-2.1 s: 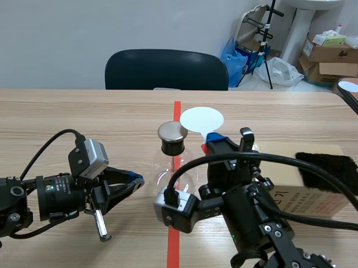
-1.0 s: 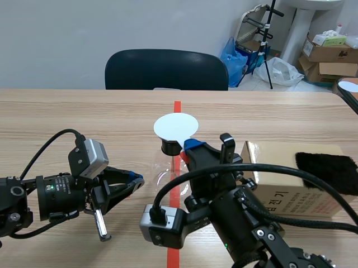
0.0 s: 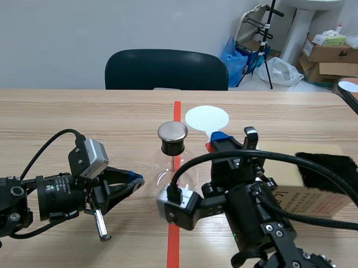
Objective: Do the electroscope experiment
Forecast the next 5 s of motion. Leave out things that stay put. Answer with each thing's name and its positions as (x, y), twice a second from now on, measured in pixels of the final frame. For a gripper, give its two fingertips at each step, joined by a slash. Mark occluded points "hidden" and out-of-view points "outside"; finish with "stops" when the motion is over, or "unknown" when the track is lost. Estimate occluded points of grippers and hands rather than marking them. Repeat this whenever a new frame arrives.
white round paddle with red tape: (209, 126) (228, 125) (248, 124) (256, 123) (256, 123) (256, 123) (256, 123) (256, 123) (256, 123) (256, 123) (266, 124)
robot's right gripper: (217, 143)/(217, 142) (254, 139)/(254, 138) (258, 139)/(258, 138) stops

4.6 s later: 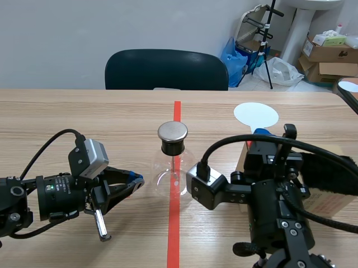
white round paddle with red tape: (256, 123) (268, 124) (280, 125) (287, 126) (284, 153) (287, 163) (283, 168) (281, 176) stops
robot's left gripper: (143, 181)/(143, 181) (143, 181)/(143, 181) (143, 181)/(143, 181) (105, 179)/(105, 179) (48, 203)/(48, 203) (50, 212)/(50, 215) (56, 175)/outside (57, 175)/outside (57, 176)/outside (57, 176)/outside (59, 174)/outside
robot's right gripper: (258, 139)/(258, 138) (258, 139)/(258, 138) (268, 148)/(269, 148) (292, 146)/(292, 145) (291, 170)/(292, 169) (289, 180)/(290, 179) (285, 186)/(285, 185) (284, 196)/(284, 195) (284, 195)/(284, 195) (274, 212)/(297, 174) (274, 213)/(298, 174)

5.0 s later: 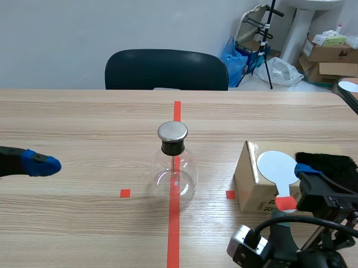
robot's left gripper: (59, 174)/outside (54, 161)/(58, 253) (54, 160)/(60, 247) (54, 160)/(60, 247) (53, 159)/(61, 245) (53, 159)/(61, 245) (53, 157)/(60, 244) (50, 152)/(56, 240) (50, 152)/(57, 240) (48, 140)/(74, 208) (33, 134)/(84, 178)
robot's right gripper: (274, 213)/(298, 174) (277, 213)/(300, 174) (277, 213)/(300, 174) (278, 213)/(301, 174) (278, 213)/(301, 174) (278, 213)/(301, 174) (278, 213)/(301, 174) (278, 213)/(301, 174) (278, 213)/(301, 174) (285, 221)/(310, 182) (305, 258)/outside

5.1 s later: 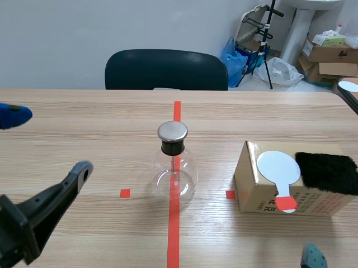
robot's right gripper: (311, 251)/outside (281, 171)/outside (251, 150)/(314, 106) (275, 138)/(342, 102) (275, 141)/(342, 105) stops

